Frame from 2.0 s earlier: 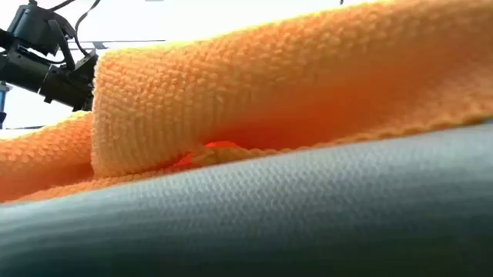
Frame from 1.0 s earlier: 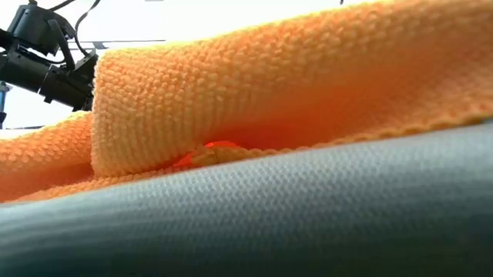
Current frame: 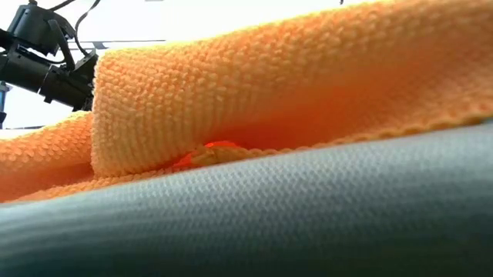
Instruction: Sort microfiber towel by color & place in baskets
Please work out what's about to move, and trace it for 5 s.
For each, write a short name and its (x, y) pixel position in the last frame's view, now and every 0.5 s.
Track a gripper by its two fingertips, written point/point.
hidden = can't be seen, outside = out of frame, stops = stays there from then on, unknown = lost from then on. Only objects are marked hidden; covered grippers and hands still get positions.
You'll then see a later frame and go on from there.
left gripper: (146, 115)/(153, 106) (146, 115)/(153, 106) (146, 115)/(153, 106) (146, 115)/(153, 106) (146, 115)/(153, 106) (146, 115)/(153, 106) (146, 115)/(153, 106) (146, 115)/(153, 106) (146, 115)/(153, 106) (145, 103)/(153, 85) (146, 85)/(153, 62)

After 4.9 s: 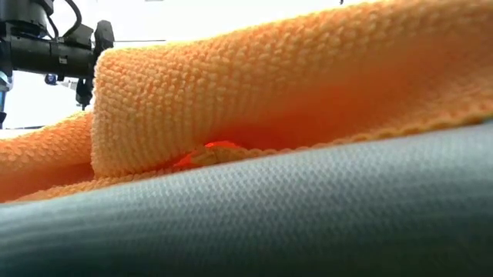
left gripper: (146, 85)/(153, 62) (146, 85)/(153, 62) (153, 81)/(160, 60) (169, 73)/(177, 58) (186, 65)/(195, 55) (192, 64)/(201, 57) (191, 65)/(200, 58) (189, 65)/(198, 58) (185, 65)/(194, 58) (181, 65)/(189, 59) (180, 65)/(189, 59)

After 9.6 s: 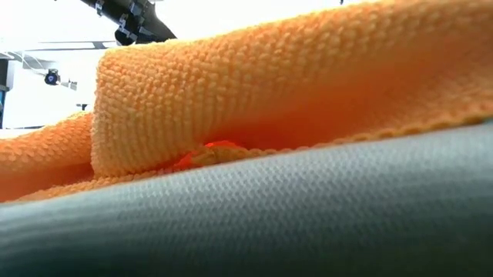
left gripper: (183, 60)/(193, 54) (183, 60)/(192, 54) (182, 60)/(192, 54) (182, 60)/(191, 54) (179, 61)/(188, 56) (177, 62)/(187, 57) (176, 63)/(185, 57) (149, 74)/(165, 66) (121, 91)/(146, 81) (118, 105)/(145, 96) (118, 122)/(146, 117)

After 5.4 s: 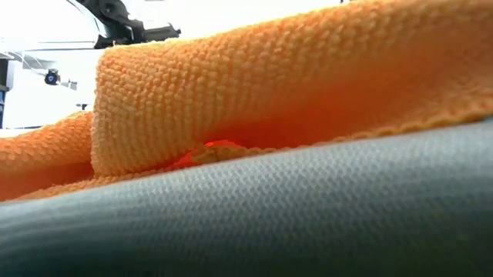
left gripper: (123, 135)/(153, 132) (135, 146)/(162, 145) (137, 149)/(163, 147) (139, 150)/(163, 148) (142, 152)/(162, 150) (144, 154)/(158, 152) (147, 153)/(157, 152) (151, 153)/(157, 152) stops

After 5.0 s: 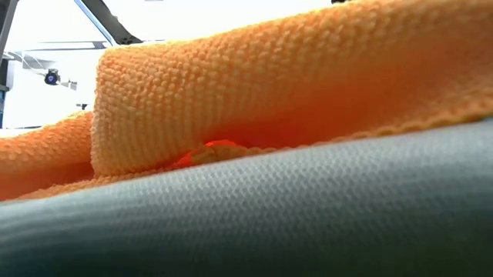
gray microfiber towel: hidden hidden hidden hidden (267, 29) (259, 25) (256, 23) (267, 19) (282, 15) hidden hidden
left gripper: (153, 152)/(157, 152) (158, 146)/(163, 145) (191, 106)/(196, 103) (224, 66)/(230, 61) (252, 31)/(258, 25) (256, 15)/(263, 10) (257, 9)/(263, 4) (264, 8)/(270, 3) (272, 7)/(279, 2) outside outside

